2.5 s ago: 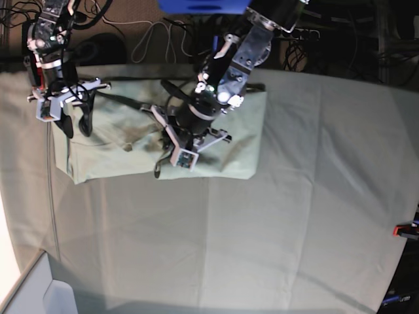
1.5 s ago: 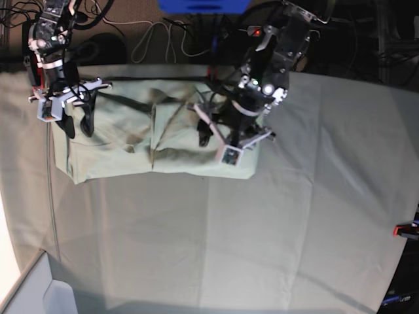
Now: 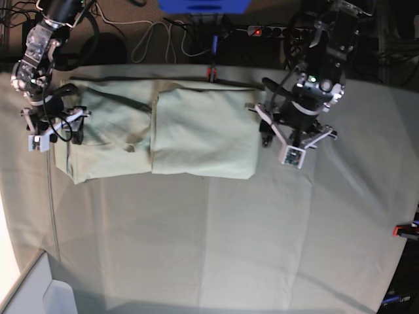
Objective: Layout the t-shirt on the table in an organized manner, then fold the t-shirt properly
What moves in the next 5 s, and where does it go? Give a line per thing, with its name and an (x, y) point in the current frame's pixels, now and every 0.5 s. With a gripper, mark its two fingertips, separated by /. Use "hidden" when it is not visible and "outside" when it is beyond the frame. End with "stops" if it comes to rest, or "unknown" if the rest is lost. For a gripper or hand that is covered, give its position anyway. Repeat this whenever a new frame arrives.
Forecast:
robot's left gripper: (286, 149)/(268, 144) (289, 149)/(271, 144) (289, 149)/(271, 144) (303, 159)/(284, 155) (361, 160)/(344, 161) (362, 156)/(345, 157) (361, 156)/(344, 157) (361, 155)/(344, 156) (361, 152)/(344, 153) (362, 155)/(344, 156) (362, 157)/(345, 158)
robot's right gripper: (79, 139)/(58, 137) (81, 139)/(61, 136) (80, 138)/(78, 138) (74, 154)/(73, 154) (90, 150)/(89, 150) (61, 140)/(59, 139) (68, 119)/(60, 118) (64, 139)/(49, 135) (68, 134)/(54, 130) (71, 131)/(69, 131) (74, 144)/(73, 144)

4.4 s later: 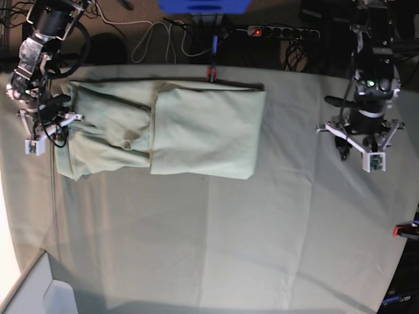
light green polo t-shirt: (160, 128) (163, 129) (174, 130) (191, 132) (203, 134) (209, 133) (211, 132) (212, 132) stops
robot's left gripper: (362, 155)/(344, 156) (362, 157)/(344, 158) (363, 158)/(346, 159) (403, 163)/(387, 167) (403, 156)/(387, 160) (403, 157)/(387, 162) (400, 153)/(385, 157) (380, 151)/(366, 158) (285, 161)/(269, 164) (277, 122)/(263, 126) (291, 120)/(277, 124)
robot's right gripper: (72, 130)/(70, 130) (77, 139)/(75, 139) (93, 152)/(92, 152) (178, 148)/(177, 149) (232, 154)/(230, 155) (252, 149)/(250, 151) (268, 132)/(253, 146) (214, 155)/(196, 166) (175, 131)/(171, 133) (174, 131)/(170, 133) (182, 123)/(178, 125)

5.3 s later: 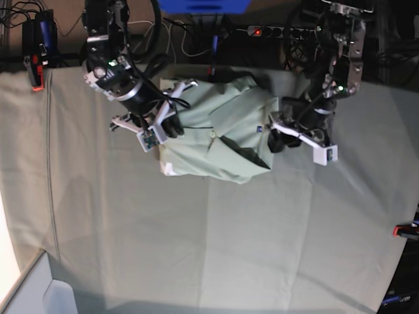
light green polo t-shirt: (216, 129) (215, 129) (214, 129) (214, 129) (210, 134) (174, 147) (154, 148) (153, 149) (153, 150) (154, 150) (157, 145)
robot's left gripper: (286, 144)/(272, 148) (294, 133)/(263, 141) (264, 136)/(232, 141) (251, 137)/(223, 139) (236, 143)/(232, 143) (187, 176)/(185, 173) (151, 172)/(149, 168) (154, 191)/(148, 165) (155, 218)/(145, 190) (259, 253)/(229, 247) (362, 168)/(336, 176)
robot's right gripper: (179, 131)/(175, 133) (181, 126)/(174, 129) (184, 126)/(170, 132) (184, 127)/(170, 133) (136, 150)/(121, 155) (99, 146)/(85, 148) (95, 146)/(81, 147) (96, 147)/(81, 148) (96, 150)/(82, 151) (125, 147)/(111, 149) (146, 127)/(135, 129)

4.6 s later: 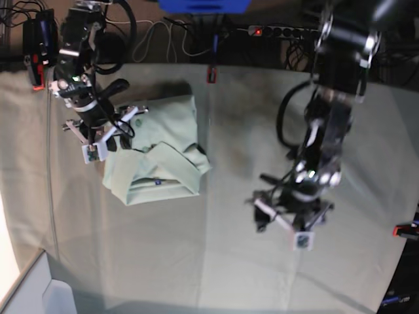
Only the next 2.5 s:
robot's left gripper: (295, 226)/(266, 225) (360, 165)/(335, 173) (343, 145)/(316, 153) (306, 61)/(306, 61) (291, 34)/(291, 34) (291, 25)/(291, 25)
robot's right gripper: (128, 143)/(117, 144) (144, 125)/(133, 128) (95, 141)/(83, 142) (92, 74)/(91, 74) (138, 29)/(137, 29) (116, 9)/(115, 9)

